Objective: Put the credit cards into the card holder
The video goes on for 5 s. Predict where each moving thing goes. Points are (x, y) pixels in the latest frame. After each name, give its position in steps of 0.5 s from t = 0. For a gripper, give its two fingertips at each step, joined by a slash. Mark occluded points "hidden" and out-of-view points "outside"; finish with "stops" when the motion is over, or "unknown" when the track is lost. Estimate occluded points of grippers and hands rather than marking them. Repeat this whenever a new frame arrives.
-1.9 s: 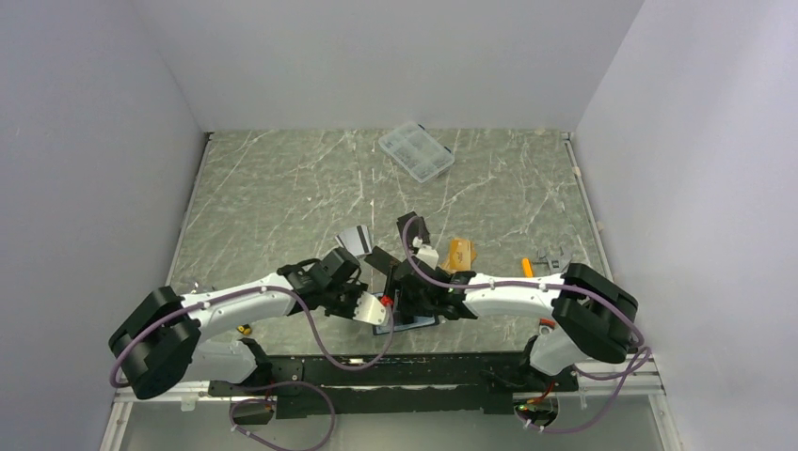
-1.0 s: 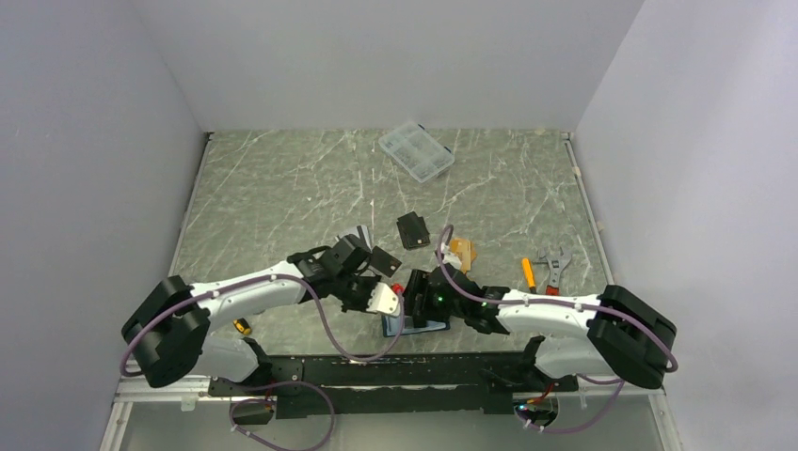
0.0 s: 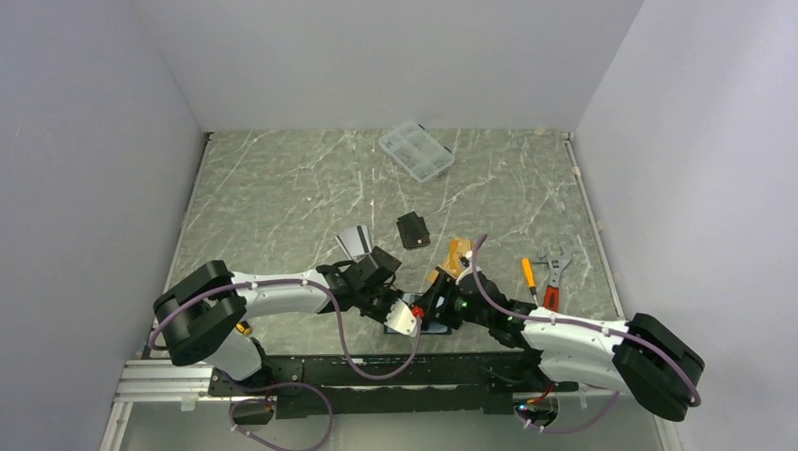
dark blue card holder: (416, 314) (416, 314) (415, 314) (410, 315) (409, 315) (409, 315) (407, 312) (405, 311) stops
robot's left gripper: (395, 310)/(395, 310) (395, 309)/(395, 309) (382, 303)/(382, 303) (351, 273)/(351, 273) (342, 273)/(342, 273) (343, 274)/(343, 274) (359, 295)/(359, 295) (366, 307)/(366, 307) stops
robot's right gripper: (410, 306)/(426, 314) (413, 305)/(425, 311) (399, 309)/(419, 313) (382, 312)/(411, 312) (386, 313)/(407, 312) (383, 292)/(414, 294) (434, 306)/(465, 315) (425, 308)/(445, 319) (422, 308)/(436, 316) (420, 304)/(432, 311) (413, 305)/(427, 311)

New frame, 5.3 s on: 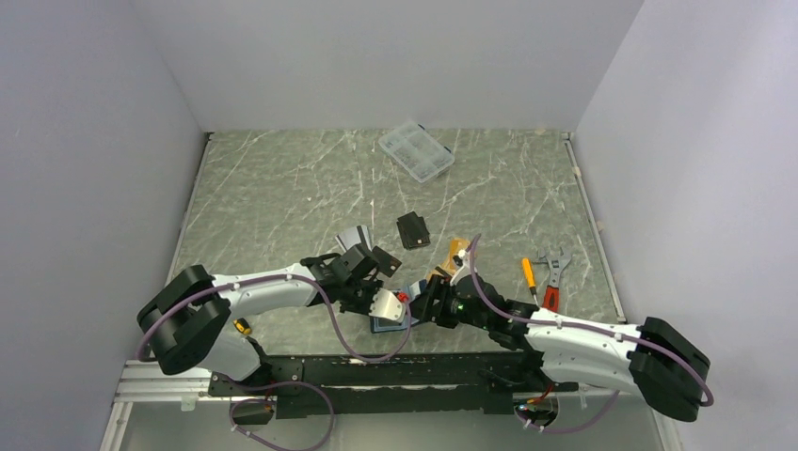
robot's left gripper: (368, 304)/(368, 304) (365, 302)/(365, 302) (364, 306)/(364, 306) (370, 302)/(370, 302) (384, 304)/(384, 304) (399, 309)/(399, 309) (406, 300)/(406, 300) (398, 305)/(398, 305) (388, 296)/(388, 296) (383, 299)/(383, 299) (382, 299)/(382, 299)
robot's right gripper: (404, 308)/(421, 313) (415, 306)/(416, 306) (427, 316)/(428, 316) (419, 315)/(419, 315) (419, 314)/(420, 315) (415, 313)/(415, 313) (406, 314)/(411, 315) (408, 312)/(419, 314) (412, 314)/(424, 313) (401, 318)/(412, 311) (406, 310)/(410, 308)

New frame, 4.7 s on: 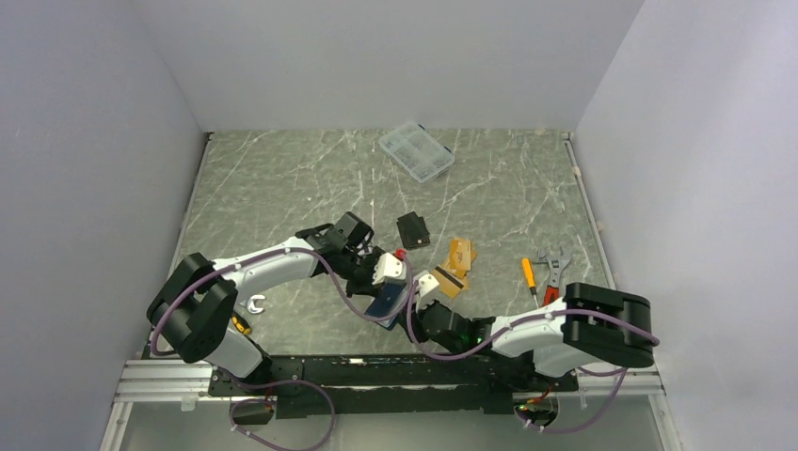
dark blue card holder: (389, 305) (404, 314) (407, 318) (408, 318) (405, 317) (409, 311) (409, 310) (409, 310) (409, 310) hidden hidden
robot's left gripper: (380, 296)/(380, 296) (386, 304)/(386, 304) (404, 317)/(404, 317) (407, 321)/(407, 321) (399, 318)/(399, 318) (395, 335)/(395, 335) (396, 336)/(396, 336) (400, 327)/(400, 327) (404, 319)/(404, 319) stops
robot's right gripper: (398, 319)/(408, 312) (423, 309)/(426, 308) (418, 301)/(427, 301) (435, 301)/(448, 306) (434, 297)/(451, 304) (414, 290)/(429, 296) (419, 304)/(431, 307) (421, 303)/(427, 304) (429, 307)/(429, 307) (424, 305)/(424, 305) (413, 309)/(413, 309)

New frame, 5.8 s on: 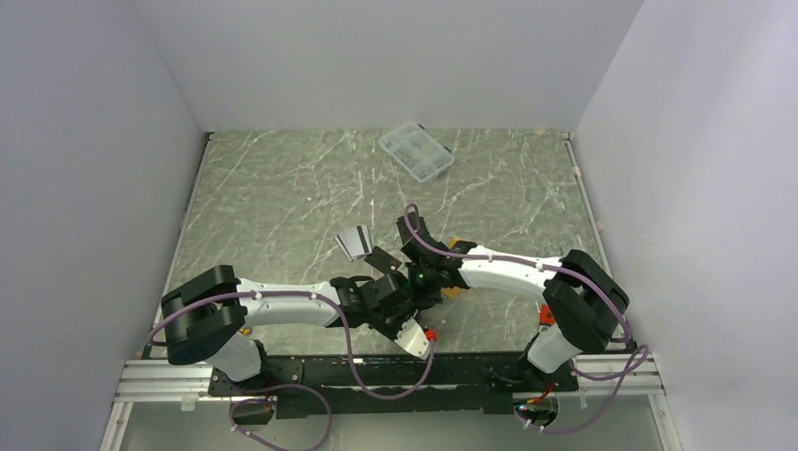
robot's left gripper: (402, 321)/(402, 321) (401, 322)/(401, 322) (386, 325)/(386, 325) (388, 324)/(388, 324) stops

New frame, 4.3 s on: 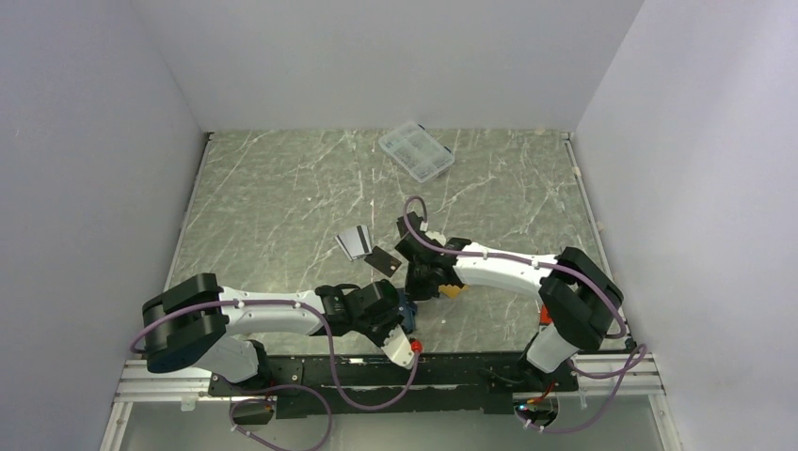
dark blue card holder: (400, 311) (400, 313) (400, 313) (400, 313) (401, 313) (401, 314) (402, 314) (400, 311) (395, 317) (387, 334) (392, 327)
robot's left gripper: (392, 323)/(392, 323) (392, 323)/(392, 323) (392, 323)/(392, 323) (392, 323)/(392, 323) (392, 323)/(392, 323) (392, 323)/(392, 323) (393, 323)/(393, 323) (391, 322)/(391, 322) (357, 290)/(357, 290) (343, 266)/(343, 268) (311, 223)/(327, 251)
robot's right gripper: (409, 298)/(409, 298) (401, 301)/(401, 301) (398, 303)/(399, 303) (399, 304)/(400, 304) (401, 304)/(401, 304) (404, 306)/(404, 306) (406, 308)/(406, 308) (408, 312)/(408, 312) (404, 314)/(405, 314) (392, 335)/(393, 335) (371, 302)/(401, 308)

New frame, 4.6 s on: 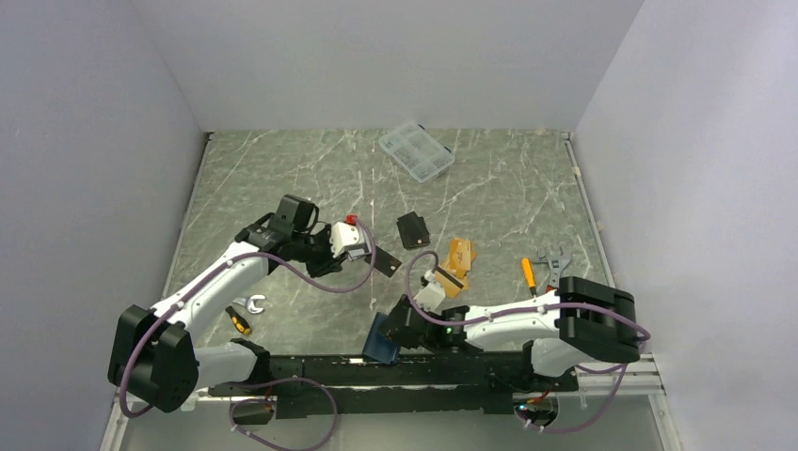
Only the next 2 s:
dark blue card holder: (384, 339) (396, 323) (408, 306) stops
robot's left gripper: (339, 260)/(341, 269) (297, 212)/(317, 238) (262, 197)/(290, 212) (272, 223)/(300, 236) (264, 219)/(294, 230)
robot's right gripper: (385, 331)/(392, 335) (380, 289)/(416, 291) (426, 195)/(463, 199) (524, 229)/(557, 244) (526, 222)/(558, 237)

